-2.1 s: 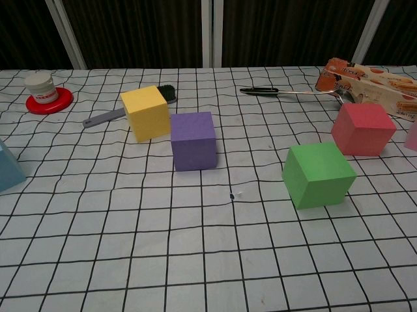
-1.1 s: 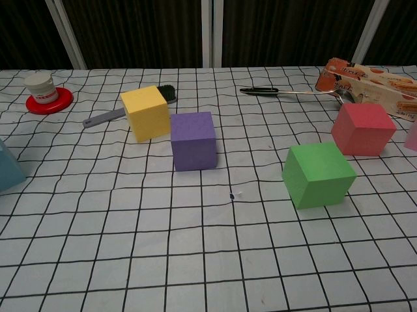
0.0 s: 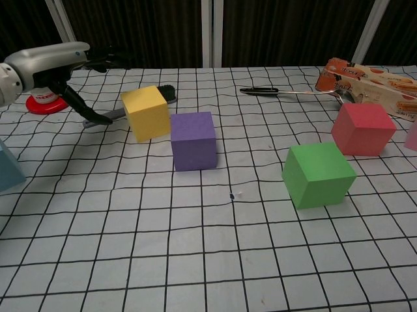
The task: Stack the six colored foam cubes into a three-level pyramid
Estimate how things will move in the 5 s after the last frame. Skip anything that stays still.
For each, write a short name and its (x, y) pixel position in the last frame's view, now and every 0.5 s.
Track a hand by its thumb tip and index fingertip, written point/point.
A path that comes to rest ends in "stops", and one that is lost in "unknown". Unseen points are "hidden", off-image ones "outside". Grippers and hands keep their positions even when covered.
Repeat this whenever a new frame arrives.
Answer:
yellow foam cube: (146, 113) (146, 113) (146, 113) (131, 103) (118, 104) (119, 121) (133, 136) (143, 142) (147, 142) (150, 142) (152, 144)
left robot hand: (111, 122)/(130, 66) (141, 118)/(150, 74) (145, 116)/(145, 85) (131, 106)/(126, 79) (115, 109)/(113, 77) (110, 130)/(119, 92) (124, 144)/(136, 107) (136, 150)/(148, 114) (140, 149)/(152, 114) (143, 149)/(155, 115) (146, 152)/(157, 117)

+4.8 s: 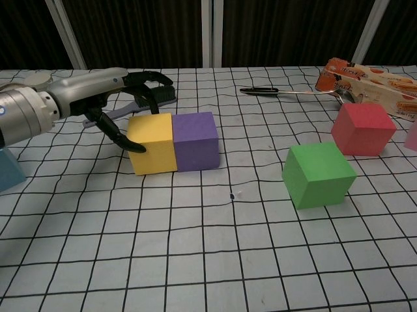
green foam cube: (318, 175) (318, 175) (318, 175) (318, 175) (318, 175) (318, 175) (317, 167) (314, 138) (276, 123) (254, 128) (247, 136)
left robot hand: (145, 150)/(156, 116) (148, 155)/(158, 118) (146, 155)/(166, 105) (120, 147)/(145, 88) (62, 138)/(82, 72) outside outside outside outside outside outside
right robot hand: outside outside outside outside outside (392, 166)/(339, 91) (346, 182)/(304, 125) (332, 146)/(311, 107) (289, 129)/(274, 97) (266, 133)/(251, 102) (257, 141)/(243, 110)

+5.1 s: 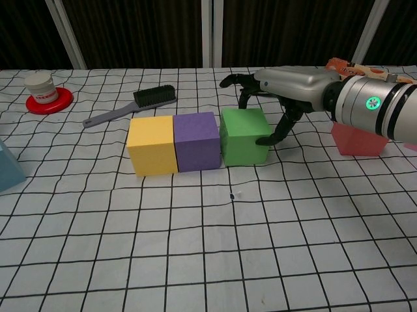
green foam cube: (246, 136) (241, 136) (239, 137) stops
right robot hand: (256, 142)/(242, 111) (252, 142)/(237, 111) (249, 143)/(235, 111) (248, 143)/(235, 111) (247, 144)/(233, 112) (246, 144)/(232, 113) (248, 151)/(222, 100) (260, 122)/(231, 64) (350, 83)/(332, 26) (379, 116)/(358, 68) (379, 136)/(361, 104)

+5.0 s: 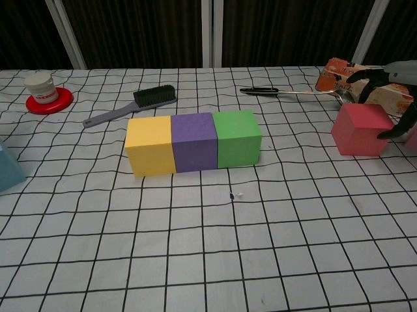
red foam cube: (362, 129) (353, 102) (289, 79) (240, 93) (225, 96) (223, 102) (220, 105) (219, 107) (216, 104) stops
right robot hand: (378, 136)/(360, 105) (367, 105)/(357, 76) (306, 78)/(290, 47) (255, 92)/(240, 60) (237, 94)/(225, 65) (233, 103)/(223, 72) (229, 106)/(220, 74) (227, 108)/(219, 77) (224, 106)/(217, 74) (222, 107)/(216, 75) (222, 109)/(216, 77)

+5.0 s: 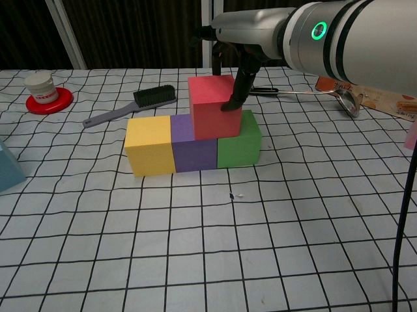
light blue foam cube: (1, 166) (1, 166) (1, 166) (1, 166) (1, 166) (1, 166) (3, 150) (44, 94) (99, 84) (127, 96) (143, 103)
left robot hand: outside outside outside (0, 166)/(18, 107) outside outside outside outside (79, 84)/(93, 49) (112, 95)/(122, 62) (131, 103)/(139, 70)
right robot hand: (222, 109)/(216, 77) (222, 110)/(216, 78) (227, 118)/(206, 57) (248, 58)/(228, 0) (304, 19)/(290, 0) (325, 20)/(309, 0) (338, 10)/(323, 0) outside outside outside outside

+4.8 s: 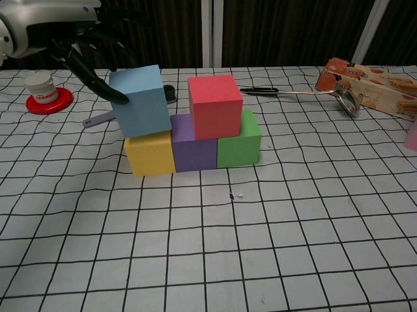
light blue foam cube: (140, 101) (148, 106) (156, 110) (160, 109) (162, 109) (165, 107) (166, 109) stops
left robot hand: (128, 101)/(136, 68) (137, 107)/(145, 73) (145, 111)/(153, 78) (149, 111)/(157, 77) (152, 111)/(160, 78) (154, 107)/(162, 75) (156, 111)/(164, 78) (156, 112)/(165, 79) (157, 112)/(165, 79) (157, 112)/(165, 79) (158, 113)/(171, 76)

